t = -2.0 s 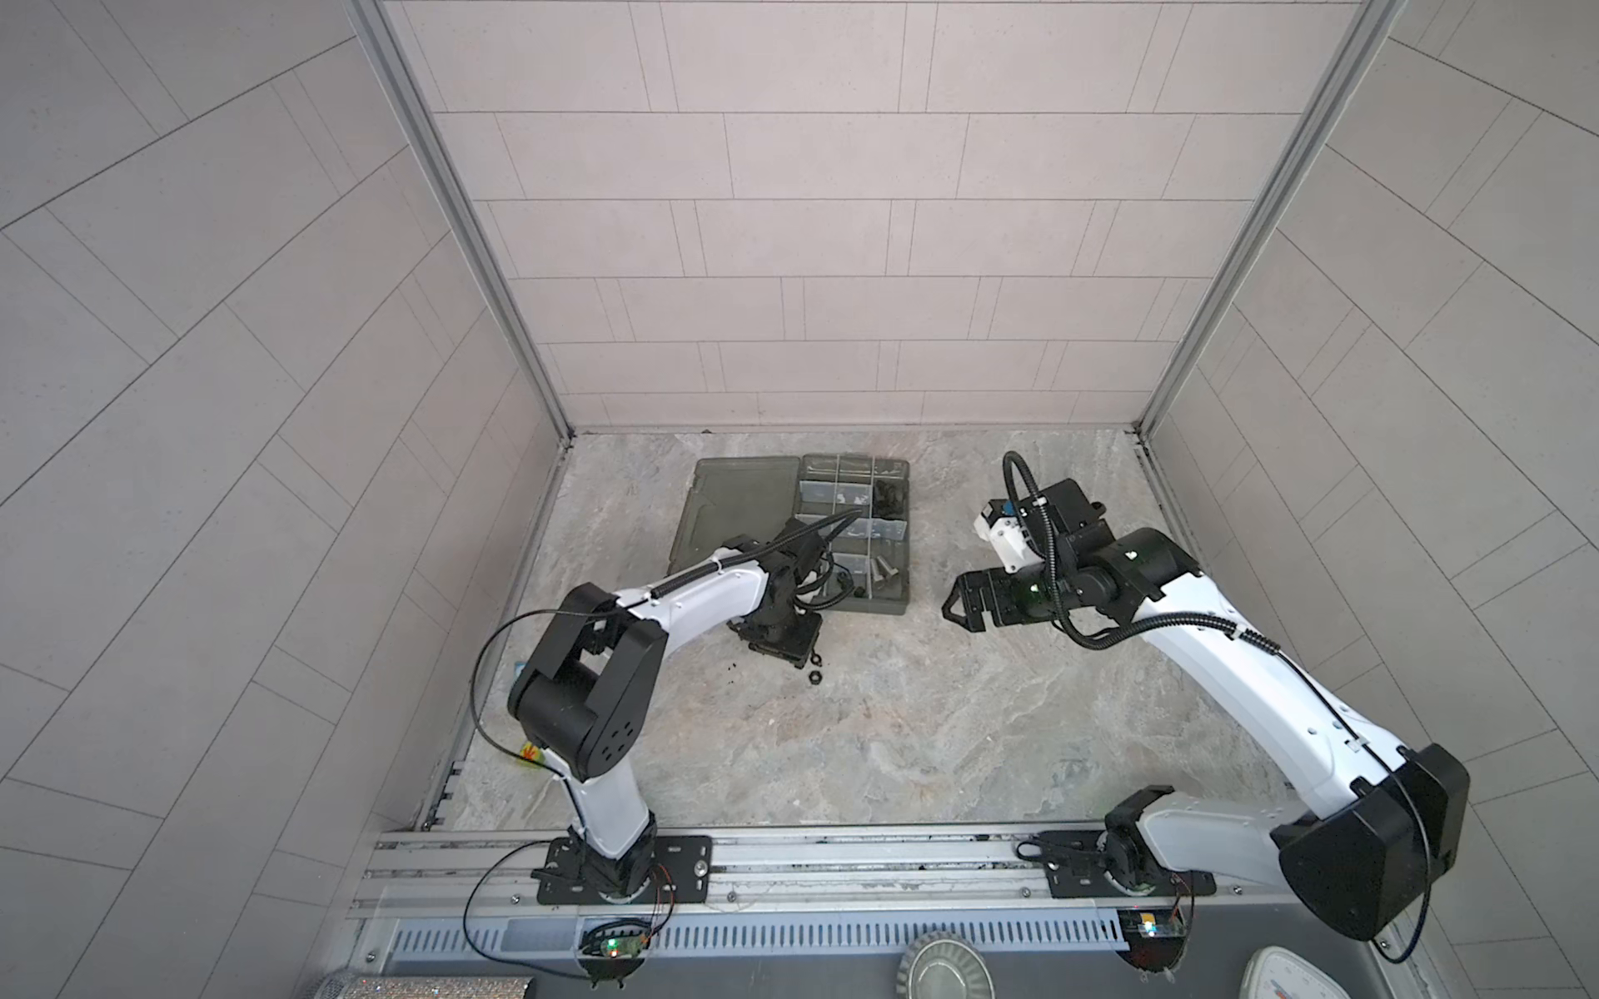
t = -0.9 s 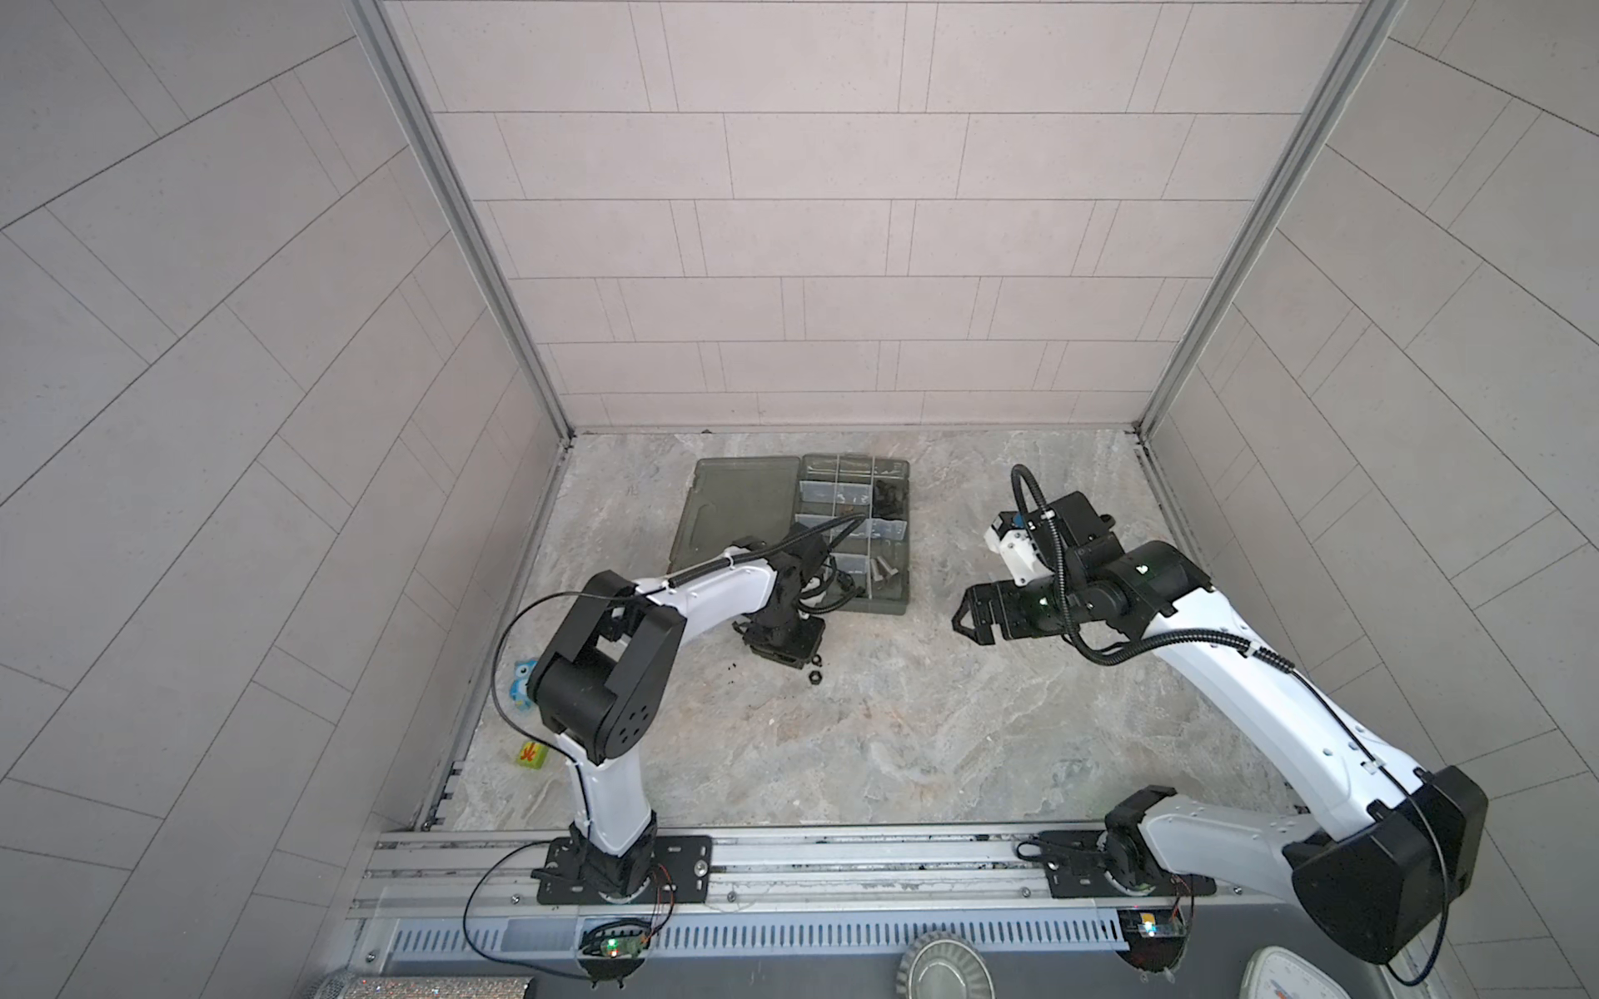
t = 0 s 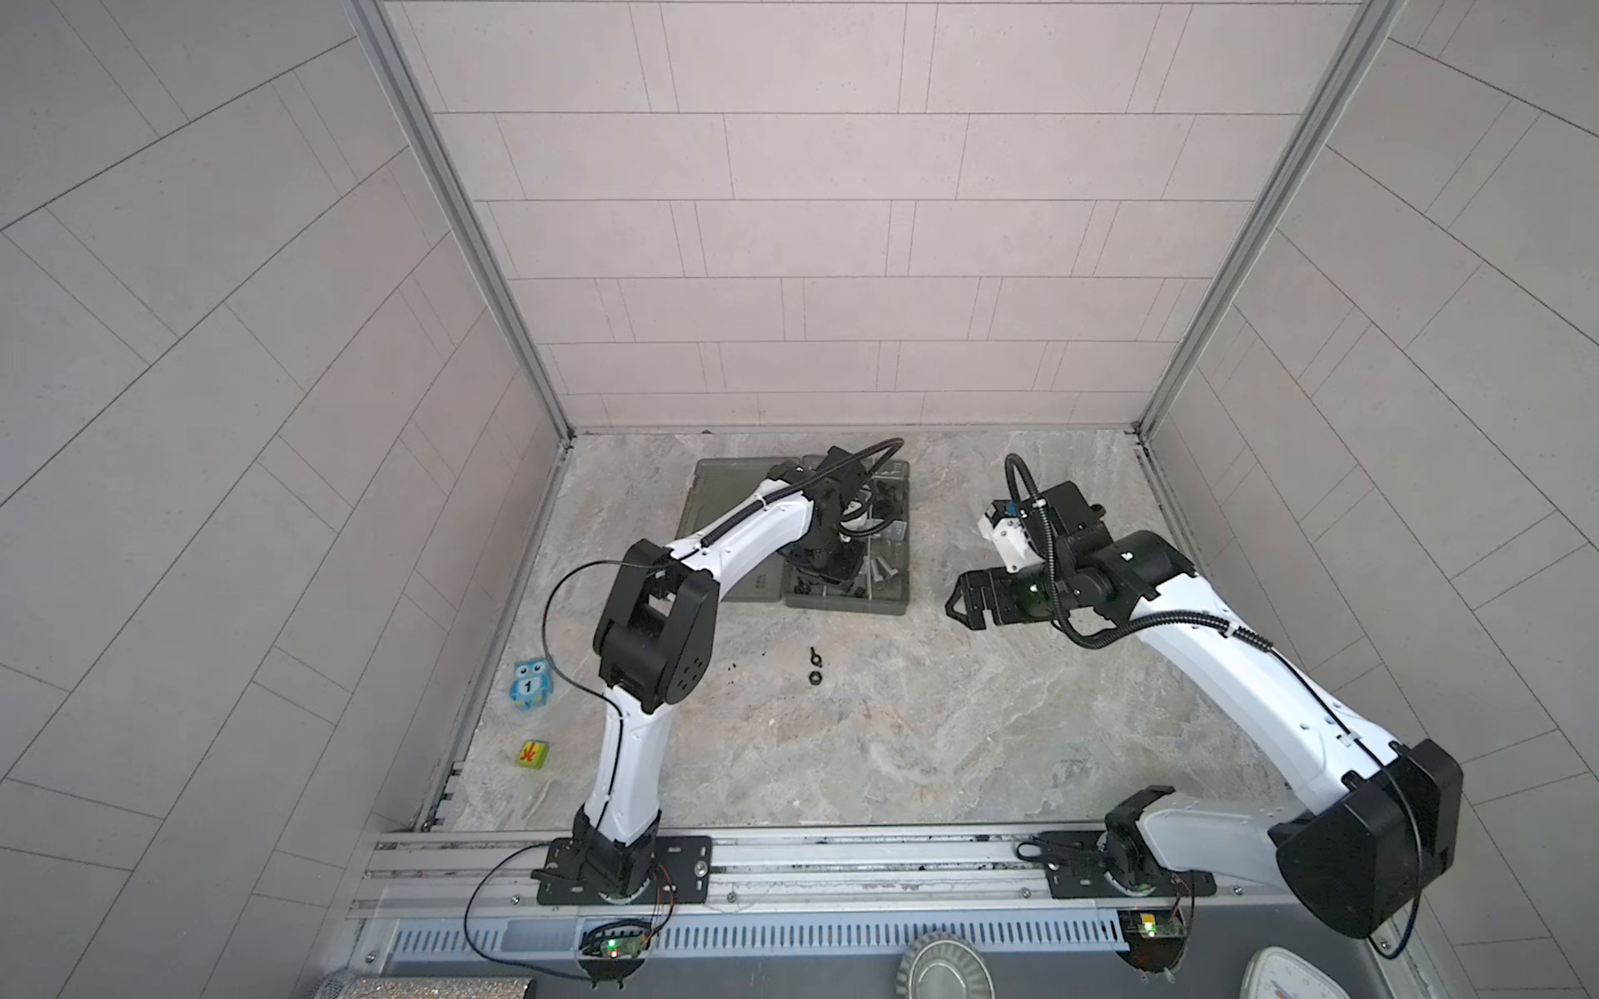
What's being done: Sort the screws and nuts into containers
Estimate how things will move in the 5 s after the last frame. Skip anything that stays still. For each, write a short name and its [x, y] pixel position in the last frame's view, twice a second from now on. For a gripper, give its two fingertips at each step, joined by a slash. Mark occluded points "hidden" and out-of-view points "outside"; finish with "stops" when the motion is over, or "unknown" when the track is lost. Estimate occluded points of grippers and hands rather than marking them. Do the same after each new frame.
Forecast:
left gripper: [837, 589]/[847, 579] [832, 592]/[844, 579] [812, 633]/[828, 624] [806, 649]/[822, 643] [807, 649]/[822, 644] [807, 649]/[822, 644] [807, 652]/[822, 647] [807, 652]/[822, 647] [809, 646]/[820, 641] [809, 616]/[821, 611] [809, 585]/[822, 580]

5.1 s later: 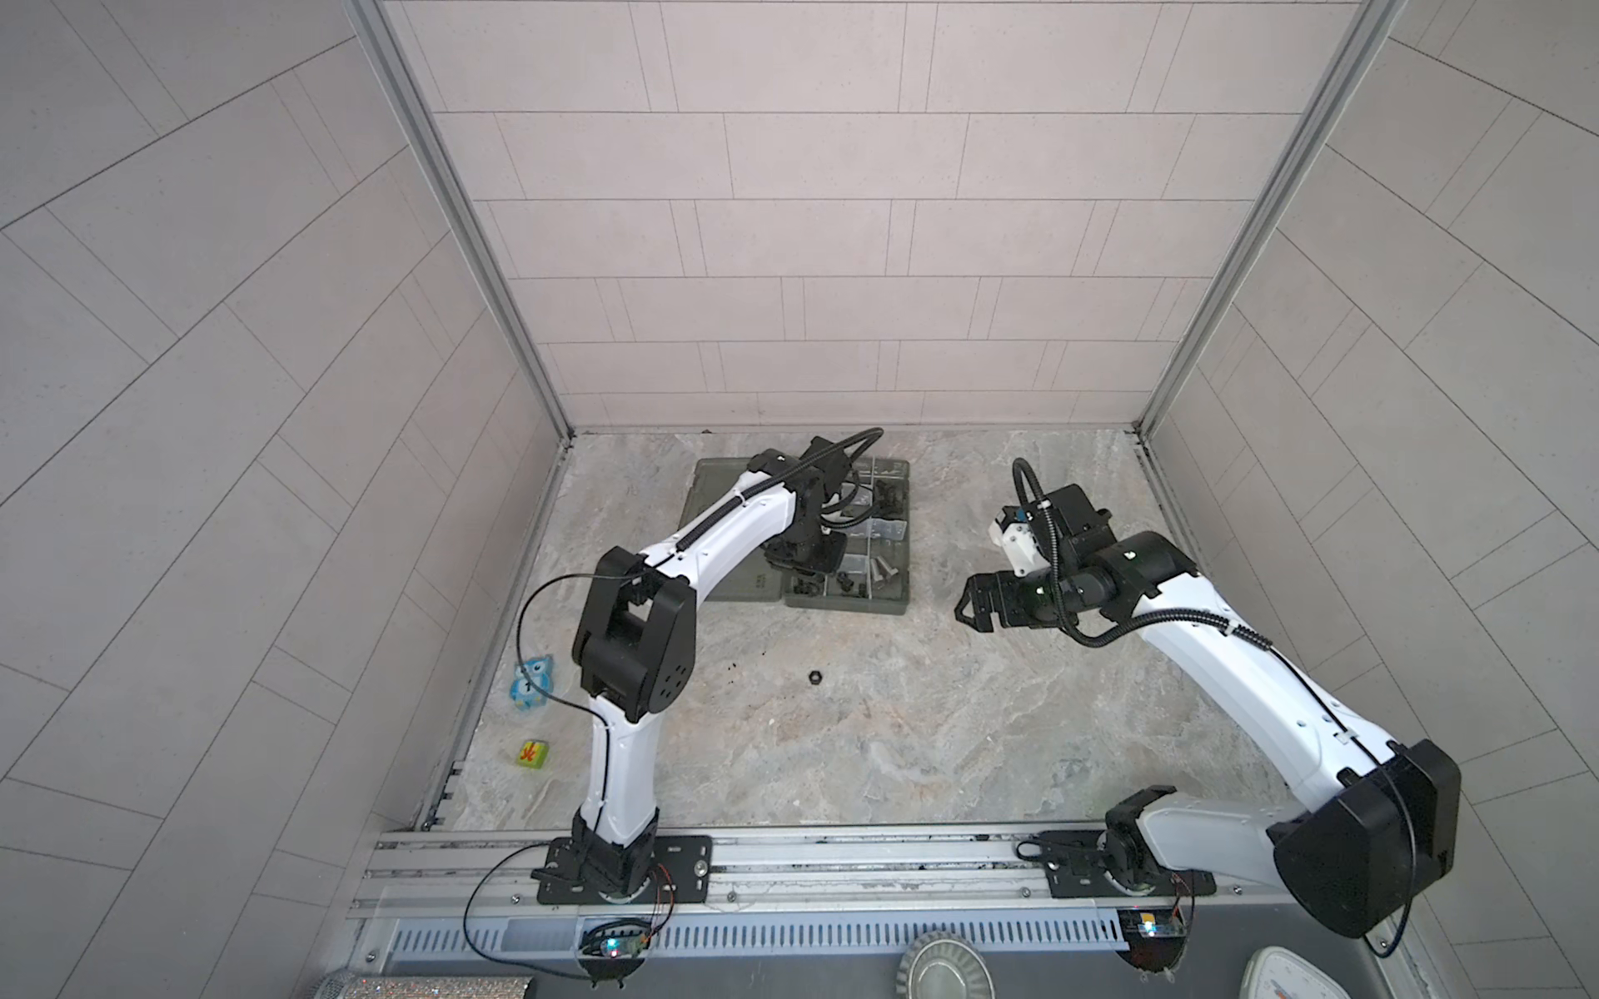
left gripper: [809, 579]/[822, 574] [800, 564]/[818, 559] [802, 564]/[819, 559] [796, 613]/[813, 607] [809, 677]/[824, 669] [809, 682]/[824, 674] [811, 678]/[823, 671] [825, 646]/[835, 641] [841, 608]/[852, 603] [843, 598]/[856, 591] [829, 585]/[842, 575]
right gripper: [957, 614]/[984, 629] [948, 595]/[978, 610] [944, 584]/[974, 599] [951, 602]/[980, 618] [964, 629]/[994, 647] [977, 642]/[1010, 665] [980, 645]/[1012, 667] [982, 647]/[1014, 667] [981, 639]/[1013, 659] [980, 625]/[1009, 645] [982, 610]/[1007, 633]

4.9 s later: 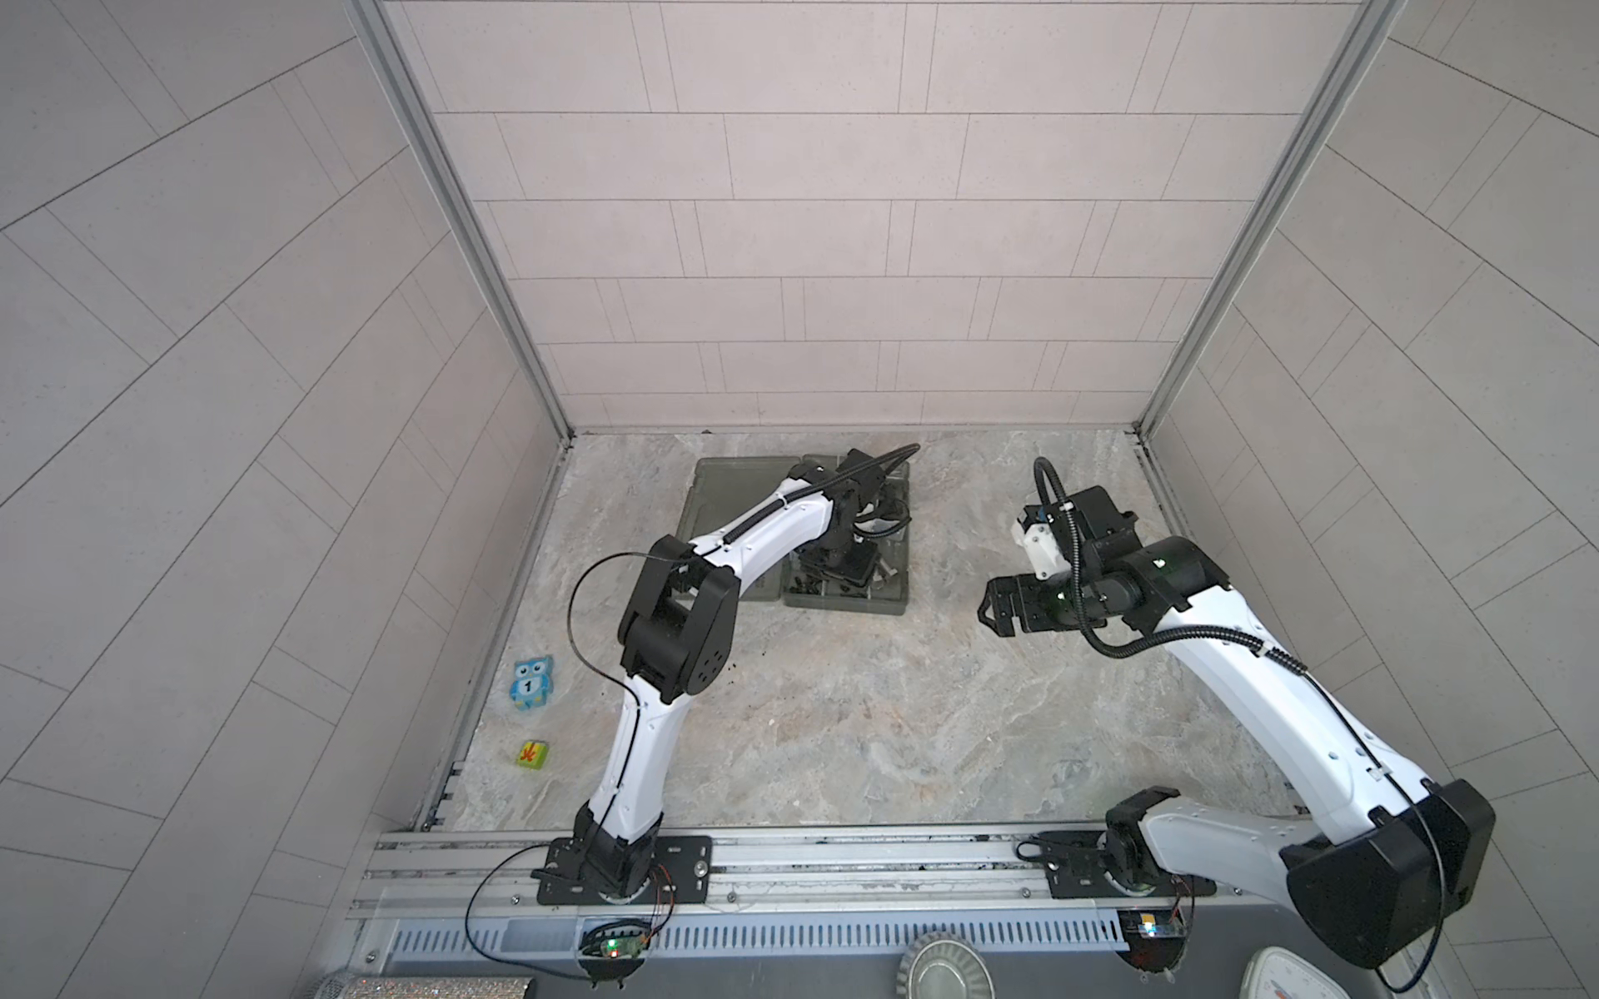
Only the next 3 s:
left gripper: [844, 589]/[859, 582] [765, 567]/[771, 547] [682, 559]/[677, 529] [678, 579]/[678, 553] [673, 598]/[679, 577] stops
right gripper: [979, 614]/[1007, 634] [993, 594]/[1008, 626] [1009, 579]/[1017, 622] [1023, 575]/[1027, 613] [1037, 570]/[1037, 604] stops

